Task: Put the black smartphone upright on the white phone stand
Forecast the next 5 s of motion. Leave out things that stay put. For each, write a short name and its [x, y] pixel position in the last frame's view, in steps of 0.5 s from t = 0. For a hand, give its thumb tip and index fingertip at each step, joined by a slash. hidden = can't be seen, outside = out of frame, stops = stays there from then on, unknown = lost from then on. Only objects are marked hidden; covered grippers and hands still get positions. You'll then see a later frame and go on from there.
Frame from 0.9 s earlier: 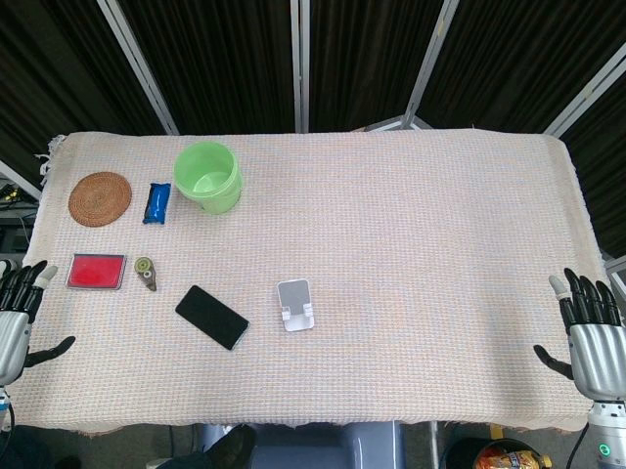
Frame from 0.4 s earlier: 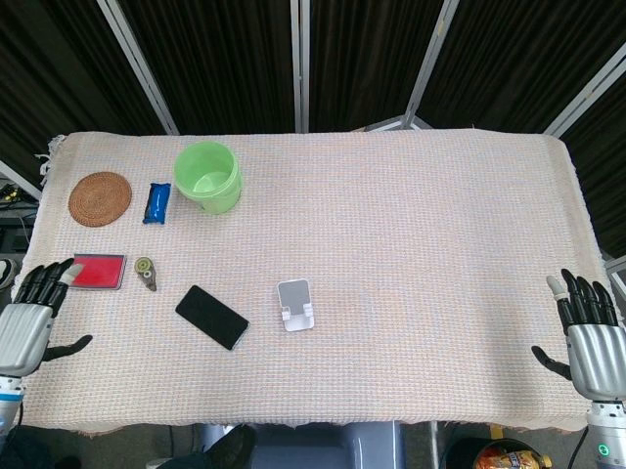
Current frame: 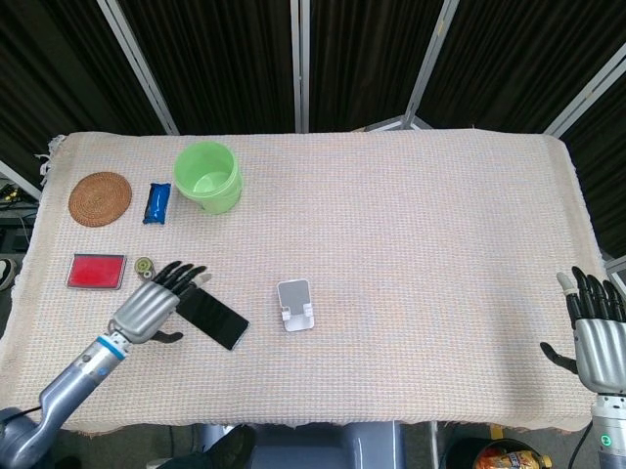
black smartphone: [212, 318] [212, 318] [212, 321] [212, 313] [229, 286] [264, 270] [288, 276] [296, 280] stops
left robot hand: [182, 335]/[209, 276] [199, 338]/[231, 295] [204, 341]/[231, 305] [205, 333]/[229, 300] [223, 307]/[252, 287] [261, 297]/[293, 292] [282, 303]/[316, 305] [289, 306]/[325, 310] [287, 306]/[321, 310] [286, 308]/[320, 313] [290, 312]/[334, 305]
right robot hand: [543, 344]/[560, 275] [545, 343]/[564, 274] [544, 342]/[562, 273] [544, 342]/[563, 273] [548, 341]/[569, 272] [556, 340]/[581, 271] [564, 339]/[593, 270] [570, 339]/[603, 270] stops

